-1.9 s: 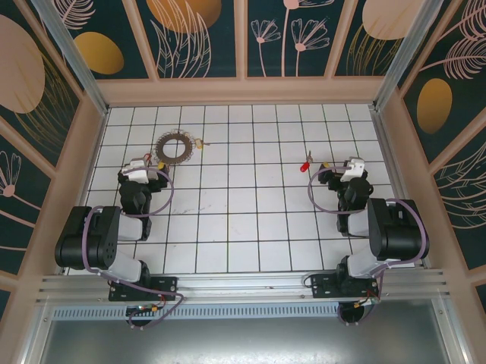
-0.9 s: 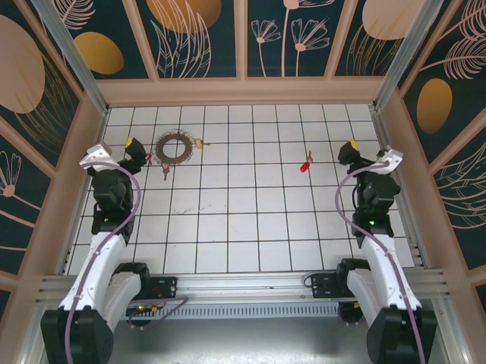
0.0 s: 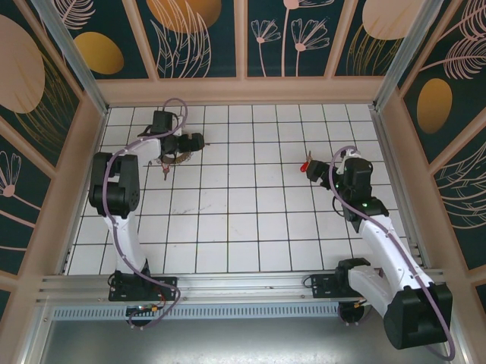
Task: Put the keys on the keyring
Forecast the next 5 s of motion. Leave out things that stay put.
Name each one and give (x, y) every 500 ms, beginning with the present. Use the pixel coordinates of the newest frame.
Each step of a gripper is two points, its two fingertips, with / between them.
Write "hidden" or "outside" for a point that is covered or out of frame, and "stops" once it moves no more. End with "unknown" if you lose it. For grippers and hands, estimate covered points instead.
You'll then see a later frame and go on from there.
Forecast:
metal keyring disc with tagged keys: (174, 149) (191, 165) (201, 179) (211, 192) (219, 203) (219, 203) (218, 201) (217, 201) (216, 200) (220, 200) (226, 201)
robot's left gripper: (179, 146)/(200, 143) (198, 171)/(218, 168) (224, 197)/(243, 190) (185, 158)/(206, 159) (179, 179)/(202, 182) (178, 172)/(201, 176) (176, 171)/(200, 175) (176, 171)/(200, 175) (177, 172)/(200, 176) (179, 171)/(202, 178) (195, 172)/(206, 187)
robot's right gripper: (313, 164)/(337, 172) (308, 165)/(331, 173) (304, 168)/(321, 174) (251, 218)/(255, 203) (250, 211)/(252, 200) (240, 213)/(241, 208) (241, 213)/(241, 208) (239, 209)/(240, 206) (238, 207)/(239, 204) (238, 206)/(238, 206) (233, 189)/(233, 189)

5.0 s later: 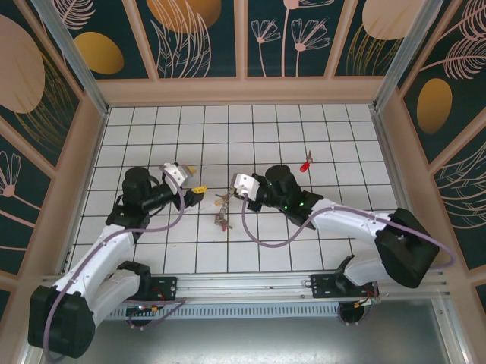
metal keyring disc with tagged keys: (226, 201) (215, 200) (218, 206) (220, 207) (220, 207) (222, 208) (226, 208) (227, 208) (224, 207) (227, 207) (232, 206)
robot's left gripper: (195, 172)/(206, 187) (216, 178)/(220, 190) (219, 186)/(220, 193) (220, 188)/(221, 195) (221, 191)/(221, 192) (220, 192)/(220, 193) (221, 193)/(222, 194) (222, 194)/(222, 195) (222, 194)/(223, 195) (223, 195)/(223, 195) (221, 192)/(223, 203)
robot's right gripper: (233, 189)/(233, 189) (225, 187)/(225, 187) (224, 191)/(224, 190) (223, 192)/(223, 192) (223, 191)/(223, 191) (234, 192)/(235, 184) (234, 196)/(234, 189) (234, 195)/(235, 186) (233, 196)/(233, 187) (229, 199)/(229, 193) (231, 197)/(231, 197)

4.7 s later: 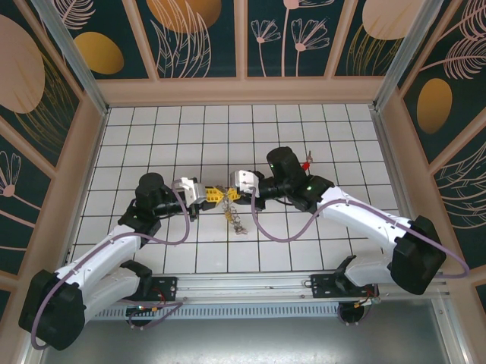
metal keyring disc with tagged keys: (230, 208) (233, 205) (230, 207) (229, 208) (227, 207) (226, 203) (228, 201) (230, 202) (230, 202) (229, 199) (232, 197)
robot's left gripper: (223, 196)/(223, 196) (220, 192)/(222, 202) (224, 194)/(225, 198) (226, 196)/(226, 197) (224, 194)/(224, 195) (225, 188)/(226, 189) (225, 185)/(225, 186) (224, 186)/(224, 186) (226, 186)/(226, 187) (228, 184)/(229, 187) (230, 189)/(230, 192)
robot's right gripper: (228, 197)/(228, 195) (232, 193)/(232, 193) (230, 196)/(230, 196) (228, 196)/(228, 196) (234, 194)/(235, 188) (237, 193)/(237, 187) (230, 194)/(230, 189) (238, 189)/(239, 182) (231, 191)/(232, 185) (231, 188)/(231, 188) (233, 191)/(233, 191)

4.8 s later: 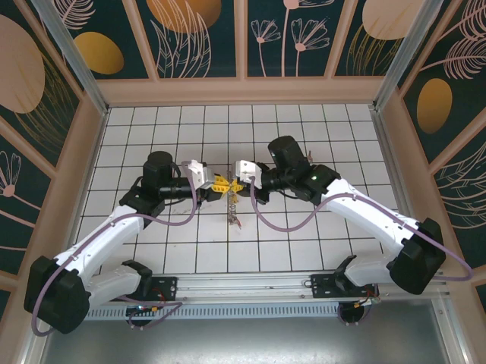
metal keyring disc with tagged keys: (232, 197) (231, 197) (231, 197) (230, 195) (231, 195) (238, 199) (237, 198) (226, 188) (232, 189) stops
robot's left gripper: (229, 185)/(230, 189) (230, 190)/(230, 191) (230, 184)/(230, 185) (230, 181)/(230, 182) (232, 178)/(232, 182) (236, 185)/(236, 186) (235, 184)/(235, 184) (233, 178)/(233, 179) (233, 178)/(233, 178) (234, 181)/(234, 181) (235, 181)/(235, 182)
robot's right gripper: (233, 188)/(233, 188) (233, 191)/(233, 190) (244, 188)/(245, 181) (234, 184)/(234, 181) (236, 182)/(236, 182) (240, 186)/(240, 186) (244, 188)/(244, 181) (235, 185)/(236, 179) (238, 185)/(238, 178) (242, 182)/(244, 174) (236, 187)/(237, 181)

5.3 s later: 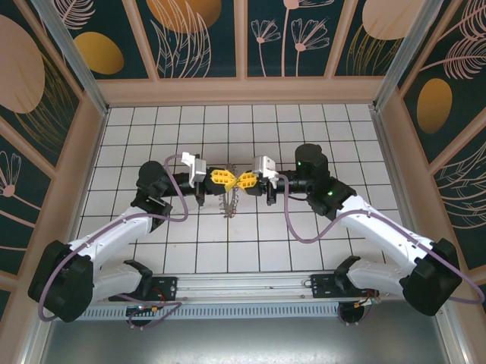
metal keyring disc with tagged keys: (229, 190) (235, 195) (237, 196) (241, 200) (243, 207) (242, 214) (241, 221) (241, 224) (240, 224) stops
robot's left gripper: (236, 180)/(236, 181) (238, 182)/(238, 182) (238, 180)/(239, 186) (237, 183)/(237, 189) (235, 188)/(235, 192) (232, 186)/(234, 196) (216, 174)/(224, 186) (215, 186)/(221, 198) (214, 194)/(220, 207) stops
robot's right gripper: (237, 184)/(237, 183) (238, 187)/(239, 182) (240, 185)/(240, 185) (243, 185)/(243, 185) (242, 188)/(242, 188) (246, 182)/(247, 176) (271, 184)/(279, 175) (272, 223)/(273, 214) (265, 228)/(264, 221) (263, 224)/(263, 219) (260, 220)/(261, 218)

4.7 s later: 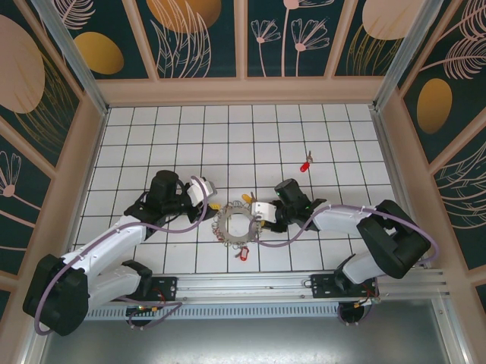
metal keyring disc with tagged keys: (238, 224) (236, 223) (234, 222) (235, 217) (238, 210) (241, 207) (242, 206) (243, 206) (244, 208) (245, 210) (244, 205)
robot's left gripper: (214, 193)/(220, 206) (215, 193)/(220, 206) (217, 194)/(222, 207) (232, 196)/(234, 210) (236, 195)/(238, 206) (239, 194)/(240, 202) (240, 195)/(240, 196) stops
robot's right gripper: (261, 222)/(261, 217) (261, 221)/(261, 218) (260, 220)/(260, 220) (247, 202)/(247, 202) (244, 201)/(244, 200) (241, 199)/(241, 199) (242, 195)/(242, 195) (249, 195)/(250, 188) (250, 202)/(250, 196) (248, 199)/(248, 196) (248, 197)/(248, 196)

